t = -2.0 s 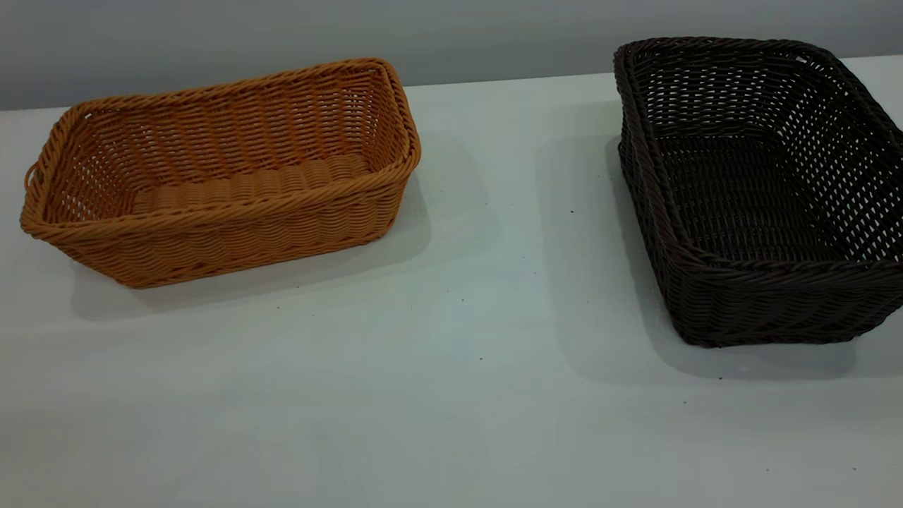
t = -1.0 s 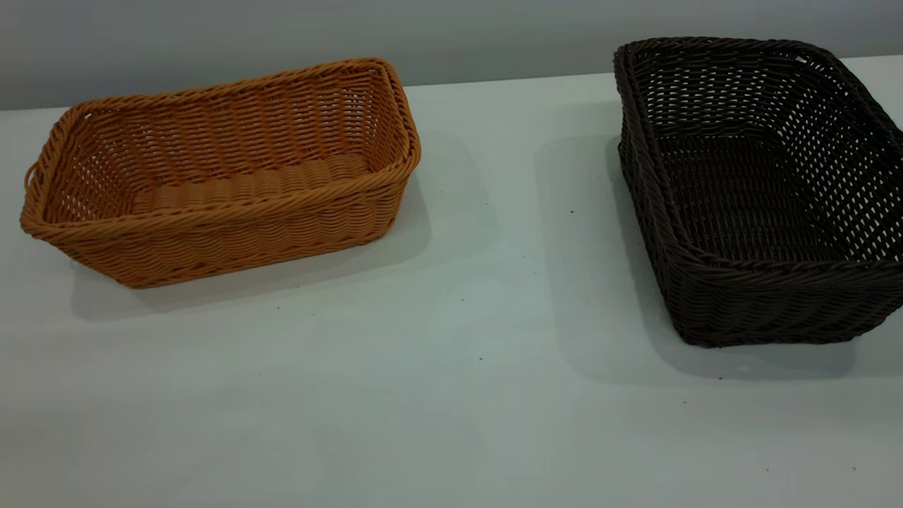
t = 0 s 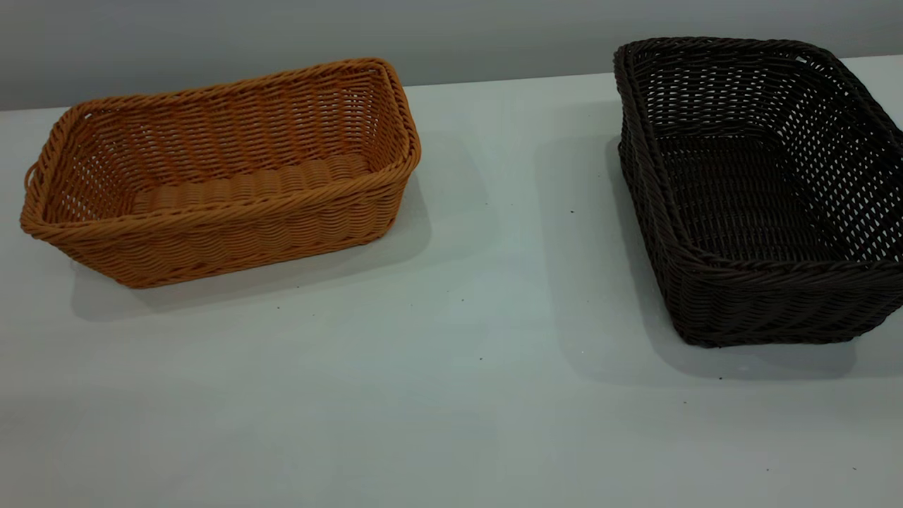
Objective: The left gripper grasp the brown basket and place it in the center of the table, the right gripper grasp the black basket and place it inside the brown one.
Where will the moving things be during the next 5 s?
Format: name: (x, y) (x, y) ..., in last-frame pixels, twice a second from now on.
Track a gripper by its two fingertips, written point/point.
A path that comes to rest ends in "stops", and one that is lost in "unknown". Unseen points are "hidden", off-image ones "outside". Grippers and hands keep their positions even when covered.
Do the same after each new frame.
brown wicker basket: (226, 175) (226, 175) (226, 175) (226, 175) (226, 175) (226, 175) (226, 175) (230, 177) (252, 190) (320, 207) (366, 218)
left gripper: outside outside outside outside (69, 188)/(61, 154) (160, 232)/(145, 189) (197, 266)/(180, 220) (212, 282)/(199, 243) (223, 281)/(215, 256) (273, 297)/(268, 275) (312, 311)/(307, 288)

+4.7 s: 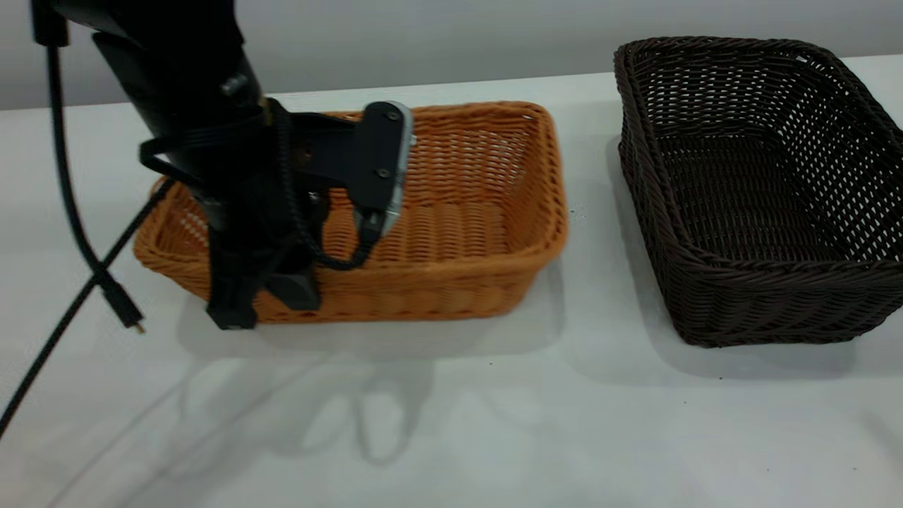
brown wicker basket: (356, 214) (372, 220) (388, 225) (395, 219) (396, 227) stops
left gripper: (301, 306)/(296, 284) (318, 314)/(313, 291) (336, 323)/(330, 299) (348, 319)/(341, 297) (341, 349)/(331, 291) (351, 304)/(340, 237) (371, 197)/(361, 147) (391, 88)/(382, 56) (397, 58)/(388, 31) (397, 59)/(388, 32) (394, 65)/(387, 37)

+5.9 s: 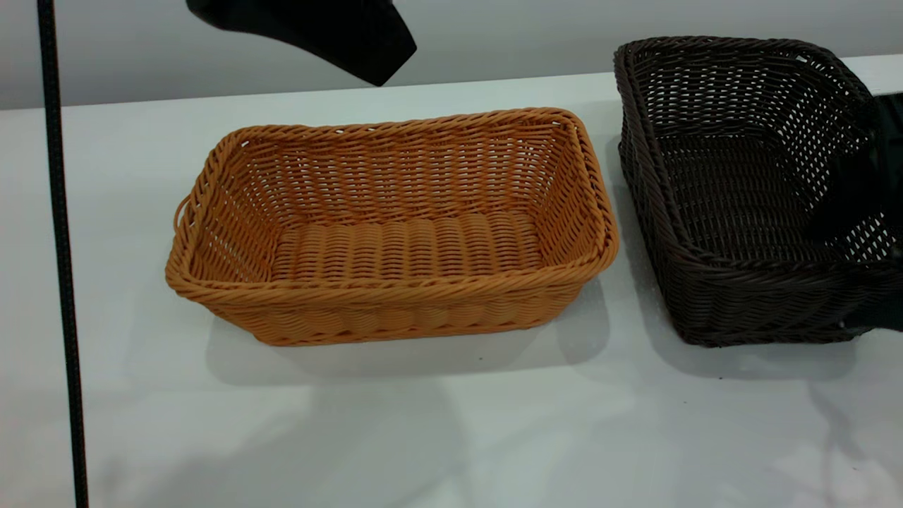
black wicker basket: (766, 189) (766, 189) (766, 188) (776, 178) (819, 135) (831, 79) (809, 36) (736, 46) (573, 79) (432, 97) (367, 89)
left gripper: (387, 80)/(384, 48) (378, 96)/(378, 63) (365, 118)/(367, 82) (355, 133)/(359, 96) (354, 132)/(358, 96) (363, 117)/(365, 82) outside outside outside outside outside
right gripper: (806, 234)/(842, 325) (785, 253)/(817, 338) (789, 272)/(808, 343) (809, 277)/(813, 314) (840, 243)/(842, 279) outside outside outside (768, 75)/(802, 80) (631, 97)/(666, 99) (574, 100)/(607, 103)

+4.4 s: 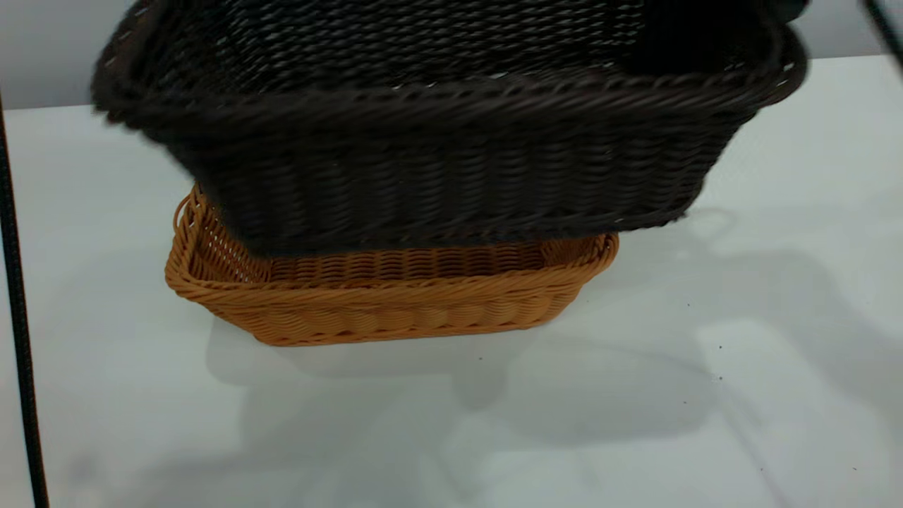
black wicker basket: (444, 99) (380, 91) (346, 96) (359, 122) (372, 147) (365, 149) (368, 161) (373, 177) stops
right gripper: (642, 96)/(677, 99) (586, 99)/(619, 102) (552, 112)/(584, 114) (552, 136)/(584, 137) (553, 161)/(584, 160) (546, 163)/(580, 161) (537, 160)/(585, 155) (530, 139)/(594, 136) (535, 116)/(597, 121) outside outside

